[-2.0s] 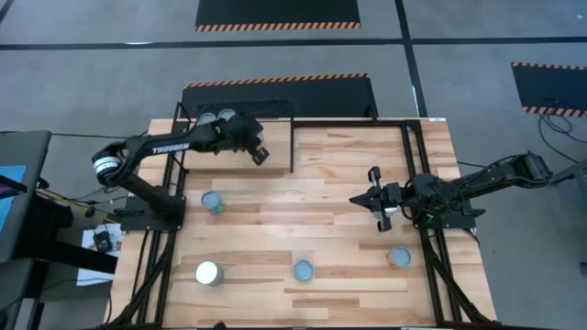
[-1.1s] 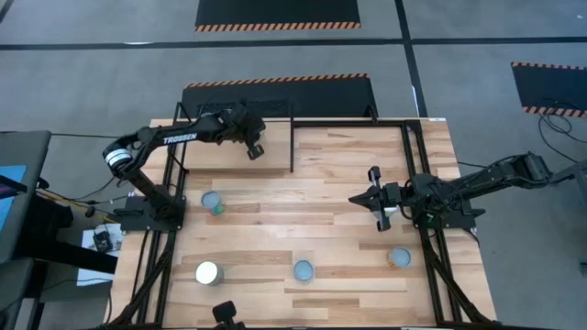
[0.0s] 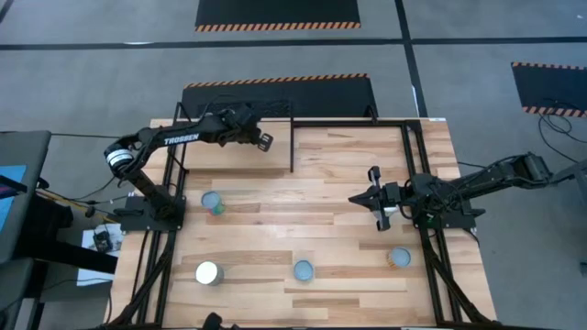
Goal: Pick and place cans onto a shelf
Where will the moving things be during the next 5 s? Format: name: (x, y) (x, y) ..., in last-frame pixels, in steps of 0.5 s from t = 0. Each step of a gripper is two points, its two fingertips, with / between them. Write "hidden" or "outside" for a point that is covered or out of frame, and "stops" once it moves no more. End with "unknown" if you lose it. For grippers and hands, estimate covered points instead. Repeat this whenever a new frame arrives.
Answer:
robot's left gripper: (258, 133)/(258, 133) (259, 137)/(259, 137) (258, 135)/(261, 136) (258, 134)/(261, 137) (255, 146)/(255, 146) (256, 144)/(256, 144) (257, 144)/(258, 144) (259, 139)/(259, 139) (258, 144)/(258, 144) (249, 140)/(249, 140) (257, 138)/(257, 138)

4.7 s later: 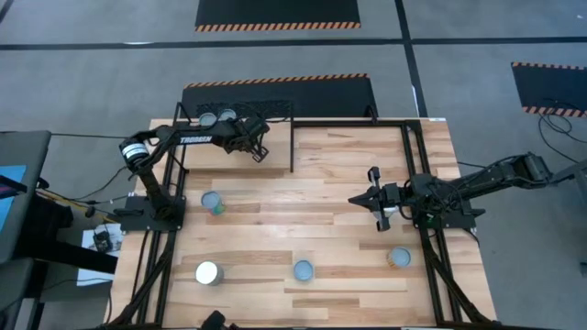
tall blue and yellow can: (384, 207) (384, 207) (384, 207) (384, 207) (384, 207) (385, 201) (370, 200) (324, 193) (288, 183) hidden hidden
robot's left gripper: (250, 140)/(250, 140) (261, 138)/(261, 138) (271, 170)/(271, 170) (260, 181)/(260, 181) (260, 181)/(260, 181) (260, 181)/(260, 181) (260, 181)/(260, 181) (259, 176)/(259, 176) (252, 173)/(252, 173) (245, 172)/(245, 173) (245, 172)/(245, 172)
robot's right gripper: (349, 201)/(349, 201) (349, 201)/(349, 200) (345, 199)/(345, 199) (363, 216)/(363, 213) (380, 212)/(385, 203) (381, 204)/(385, 199) (373, 205)/(374, 205) (329, 205)/(329, 205) (285, 168)/(285, 168) (269, 150)/(269, 150) (270, 148)/(270, 148)

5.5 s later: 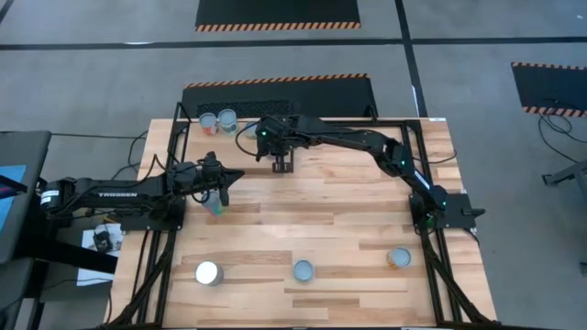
tall blue and yellow can: hidden hidden (274, 144) (274, 144) (274, 144) (274, 143) (273, 138) (271, 134) (271, 131) stops
robot's left gripper: (245, 172)/(245, 172) (245, 172)/(245, 172) (246, 176)/(246, 176) (252, 178)/(252, 178) (275, 175)/(275, 175) (277, 154)/(277, 154) (275, 146)/(275, 146) (273, 140)/(273, 140) (272, 144)/(272, 144) (263, 140)/(264, 140) (268, 134)/(268, 134)
robot's right gripper: (273, 148)/(273, 148) (271, 149)/(271, 142) (268, 139)/(268, 139) (300, 161)/(300, 160) (326, 183)/(326, 183) stops

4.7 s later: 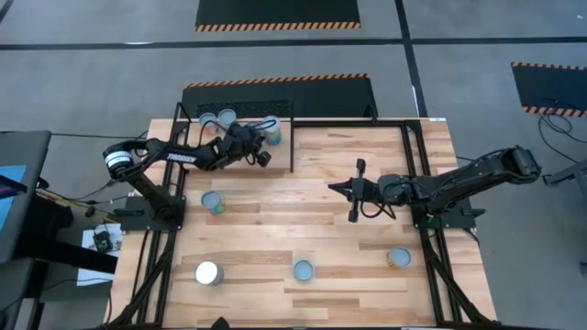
robot's left gripper: (265, 137)/(265, 137) (270, 139)/(270, 139) (277, 144)/(277, 144) (281, 139)/(281, 139) (278, 135)/(278, 135) (284, 158)/(284, 158) (270, 192)/(270, 192) (267, 204)/(267, 204) stops
robot's right gripper: (329, 187)/(329, 187) (329, 187)/(329, 187) (329, 187)/(329, 187) (329, 187)/(329, 187) (329, 187)/(329, 187) (330, 191)/(330, 191) (339, 226)/(339, 226) (367, 252)/(367, 251) (393, 260)/(398, 251) (389, 258)/(392, 252) (353, 241)/(353, 240)

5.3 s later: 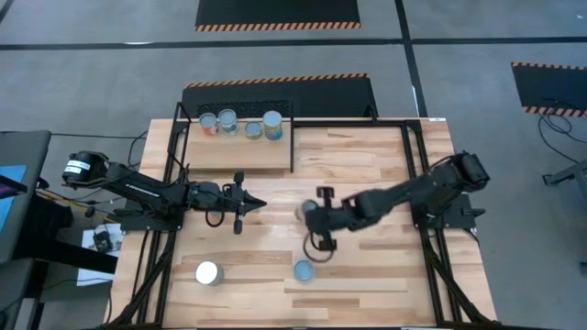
small orange patterned can: (307, 211) (293, 201) hidden hidden hidden (285, 199) hidden hidden (283, 197) hidden hidden
robot's left gripper: (267, 204)/(267, 204) (267, 204)/(267, 204) (267, 204)/(267, 204) (267, 204)/(267, 204) (270, 204)/(270, 204) (274, 196)/(274, 197) (289, 201)/(289, 208) (289, 200)/(288, 207) (284, 201)/(284, 202) (258, 180)/(258, 180) (221, 147)/(221, 147)
robot's right gripper: (311, 221)/(311, 220) (297, 211)/(297, 210) (286, 207)/(286, 206) (285, 210)/(285, 203) (298, 212)/(298, 211) (325, 191)/(325, 190) (332, 187)/(333, 186) stops

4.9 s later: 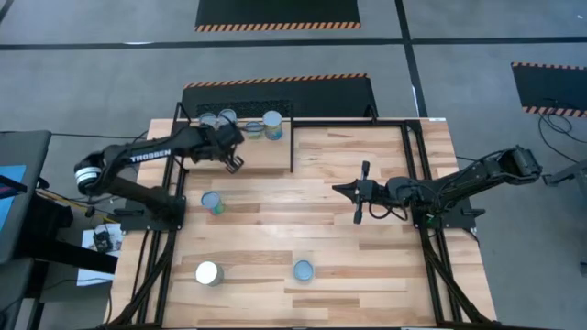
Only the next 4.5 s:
robot's left gripper: (226, 148)/(226, 148) (215, 145)/(215, 145) (214, 141)/(215, 142) (212, 138)/(214, 140) (210, 131)/(213, 133) (227, 172)/(228, 173) (221, 234)/(221, 234) (215, 251)/(215, 252) (212, 252)/(210, 262) (212, 257)/(210, 263)

